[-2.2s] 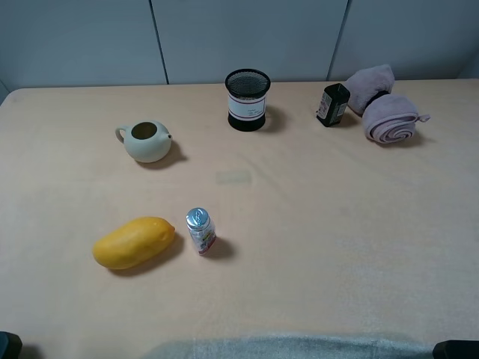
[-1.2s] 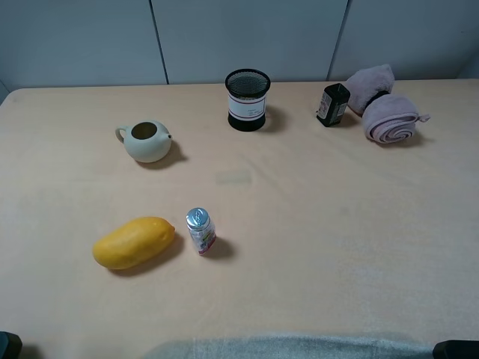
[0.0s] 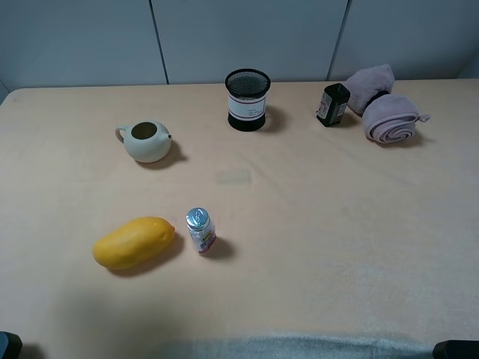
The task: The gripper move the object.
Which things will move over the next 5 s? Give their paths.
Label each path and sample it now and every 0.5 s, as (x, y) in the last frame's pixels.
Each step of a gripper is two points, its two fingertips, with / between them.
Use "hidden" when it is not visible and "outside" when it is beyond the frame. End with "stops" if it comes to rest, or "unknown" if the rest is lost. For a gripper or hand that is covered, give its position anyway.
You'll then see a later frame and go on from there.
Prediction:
black robot gripper: outside (0, 78)/(17, 90) (60, 61)/(91, 78) (129, 47)/(173, 69) (176, 63)/(212, 84) (223, 79)/(250, 98) (243, 89)/(267, 107) (247, 95)/(271, 113) (249, 100)/(274, 117) (248, 98)/(271, 115) (251, 100)/(264, 111)

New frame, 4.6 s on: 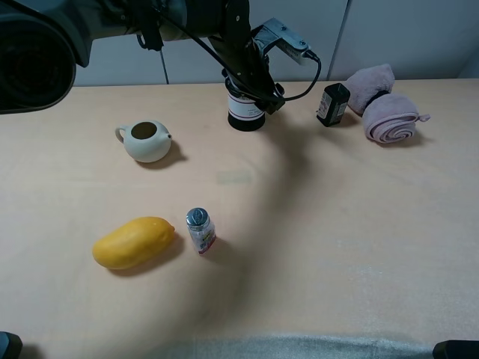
black mesh pen holder with white label: (247, 99) (247, 99) (239, 100) (243, 93) (238, 82) (232, 71) (250, 67) (274, 64) (289, 84) (298, 114) (294, 162)
black robot gripper: (249, 98)/(270, 114) (252, 101)/(262, 109) (253, 104)/(257, 107) (256, 96)/(261, 99) (253, 85)/(258, 88) (249, 74)/(254, 77) (270, 70)/(274, 73) (296, 68)/(301, 71) (312, 91)/(317, 95) (322, 126)/(327, 130) (314, 179)/(320, 183)

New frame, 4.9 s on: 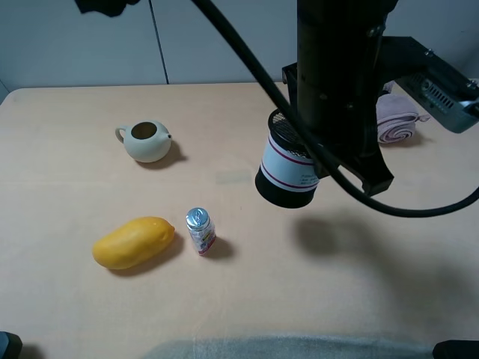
black mesh pen holder with white label: (294, 157) (294, 187) (288, 201) (281, 216) (279, 223) (276, 229) (265, 234) (257, 237) stops
black robot gripper: (314, 174)/(320, 178) (312, 206)/(318, 210) (304, 221)/(310, 225) (295, 236)/(301, 241) (293, 243)/(299, 247) (289, 249)/(295, 254) (278, 255)/(284, 259) (269, 256)/(281, 265) (261, 248)/(299, 278) (263, 241)/(308, 272) (257, 218)/(312, 250)

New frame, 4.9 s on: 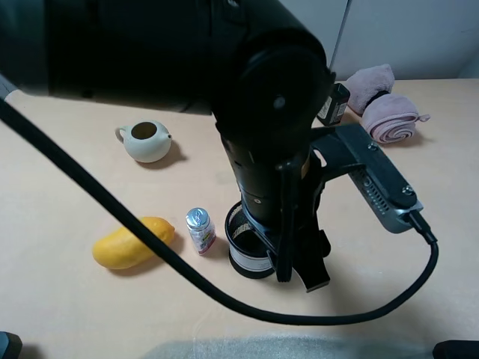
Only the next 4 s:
black robot gripper: (267, 224)/(323, 257) (203, 185)/(254, 214) (138, 146)/(185, 171) (67, 97)/(126, 124) outside outside outside outside outside

